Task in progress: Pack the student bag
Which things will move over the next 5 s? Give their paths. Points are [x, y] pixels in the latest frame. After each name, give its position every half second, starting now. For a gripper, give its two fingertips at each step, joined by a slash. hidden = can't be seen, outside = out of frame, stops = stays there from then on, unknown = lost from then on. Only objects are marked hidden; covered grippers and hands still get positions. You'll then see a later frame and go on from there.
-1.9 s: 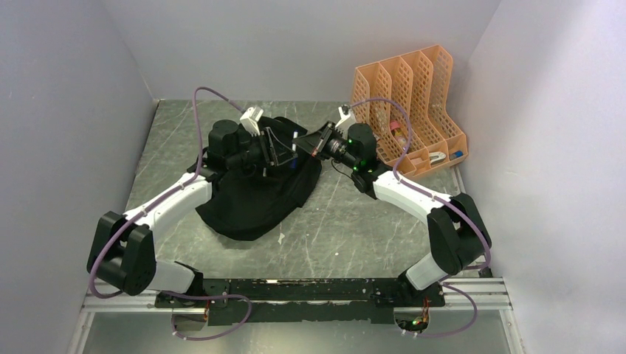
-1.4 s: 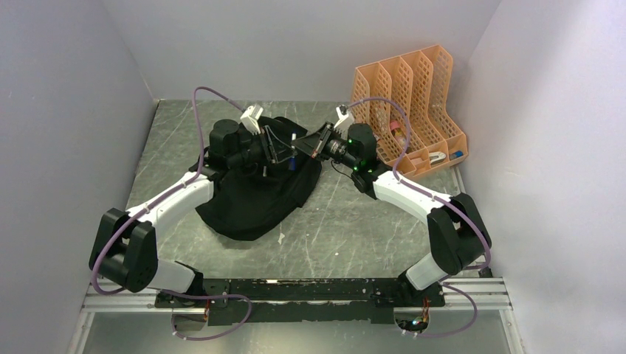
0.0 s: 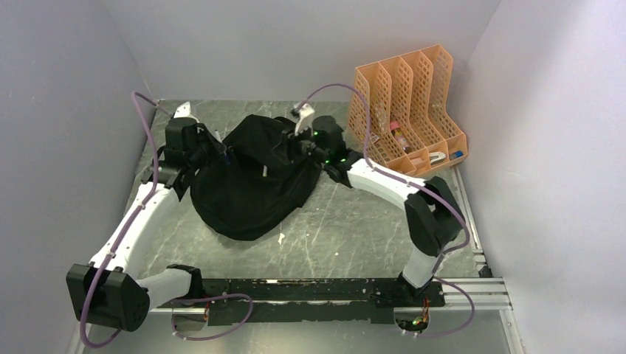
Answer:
white marker with blue cap: [222, 149] [224, 156] [227, 162] [234, 167] [248, 172] [256, 162] hidden hidden hidden hidden hidden
robot's left gripper: [223, 147]/[224, 146] [224, 155]/[224, 154] [226, 159]/[226, 159] [235, 166]/[235, 166] [251, 171]/[251, 171] [259, 159]/[259, 159] [263, 154]/[263, 154] [254, 155]/[261, 151] [225, 155]/[228, 153] [207, 165]/[209, 164] [206, 173]/[207, 172]
robot's right gripper: [272, 151]/[281, 145] [256, 163]/[264, 153] [262, 162]/[266, 157] [265, 156]/[265, 156] [262, 150]/[262, 150] [261, 151]/[261, 151] [262, 154]/[262, 154] [261, 155]/[261, 155] [259, 159]/[259, 159] [252, 179]/[254, 177] [250, 185]/[256, 178]

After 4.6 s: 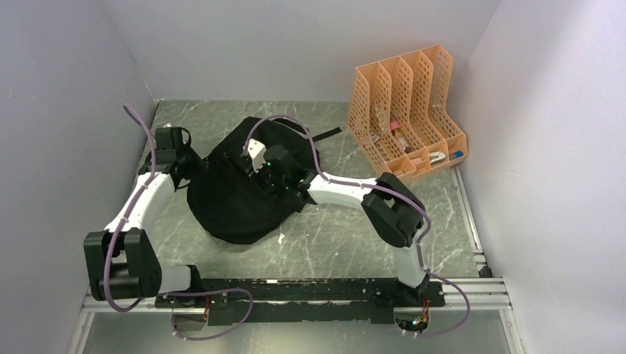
robot's left gripper: [205, 167]/[206, 166] [207, 173]/[208, 172] [215, 172]/[215, 171] [217, 173]/[217, 172] [217, 172]/[218, 171] [218, 173]/[219, 172] [219, 173]/[220, 172] [216, 171]/[219, 169] [208, 165]/[217, 154] [213, 163]/[222, 150] [225, 164]/[232, 149]
robot's right gripper: [252, 183]/[255, 179] [248, 180]/[254, 172] [232, 139]/[245, 135] [230, 146]/[243, 146] [227, 150]/[238, 150] [225, 149]/[233, 149] [227, 151]/[230, 151] [230, 150]/[230, 150] [234, 154]/[234, 154] [237, 157]/[237, 157] [238, 157]/[239, 157]

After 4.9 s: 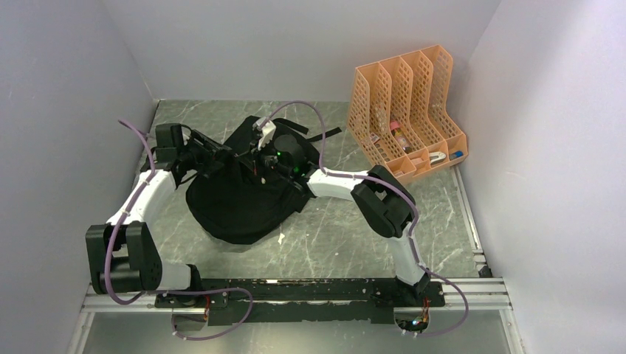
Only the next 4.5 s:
robot's left gripper: [223, 163]/[230, 149] [231, 161]/[235, 150] [235, 158]/[236, 154] [232, 155]/[232, 155] [223, 155]/[223, 155] [220, 156]/[221, 156] [221, 157]/[221, 156] [221, 155]/[221, 155] [214, 152]/[217, 147] [199, 132]/[222, 125]
robot's right gripper: [238, 157]/[239, 157] [238, 158]/[239, 157] [239, 159]/[239, 159] [244, 165]/[244, 165] [250, 171]/[250, 171] [267, 175]/[268, 175] [282, 185]/[282, 185] [285, 186]/[285, 186] [291, 190]/[298, 185] [311, 150]/[338, 144]

